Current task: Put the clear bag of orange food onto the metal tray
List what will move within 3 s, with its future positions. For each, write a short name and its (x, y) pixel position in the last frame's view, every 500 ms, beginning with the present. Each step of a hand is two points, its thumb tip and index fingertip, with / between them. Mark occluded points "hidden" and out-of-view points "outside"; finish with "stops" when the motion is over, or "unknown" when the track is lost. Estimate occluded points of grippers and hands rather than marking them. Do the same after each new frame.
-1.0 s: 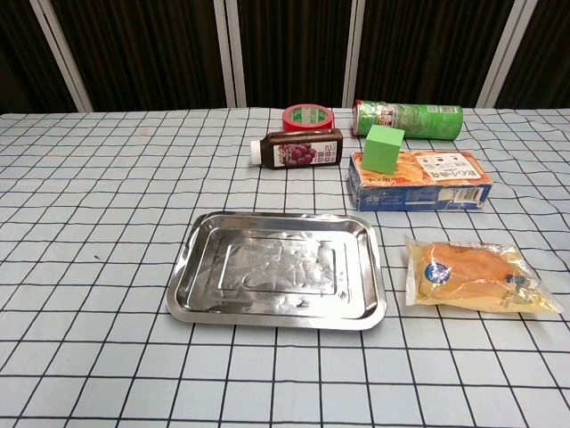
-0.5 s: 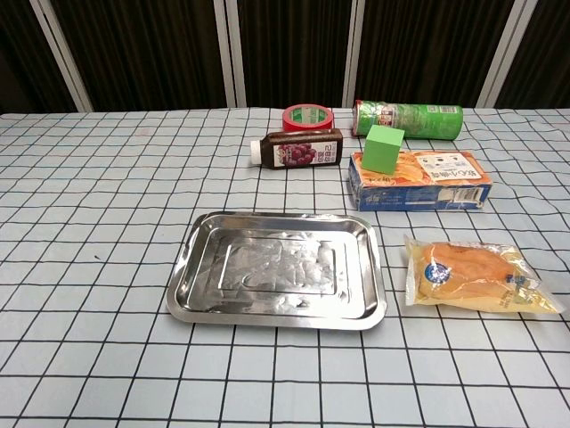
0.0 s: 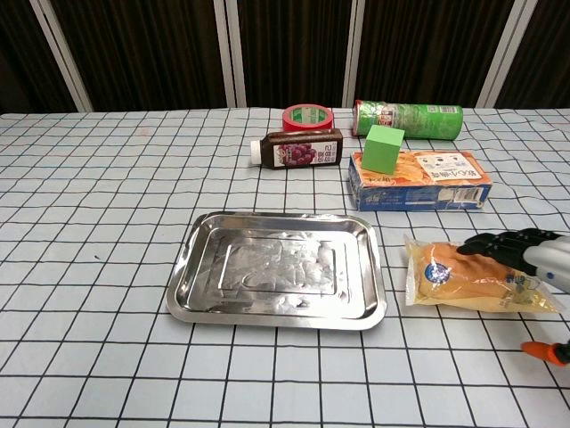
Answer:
clear bag of orange bread: (476, 276) (476, 276) (469, 283) (426, 270) (313, 275) (270, 268) (285, 261)
five-fingered robot hand: (523, 347)/(458, 251) (489, 320)/(432, 235) (469, 306)/(436, 249) (423, 286)/(395, 239) (319, 289)/(289, 242) (278, 282)/(252, 239) (315, 260)/(256, 169)

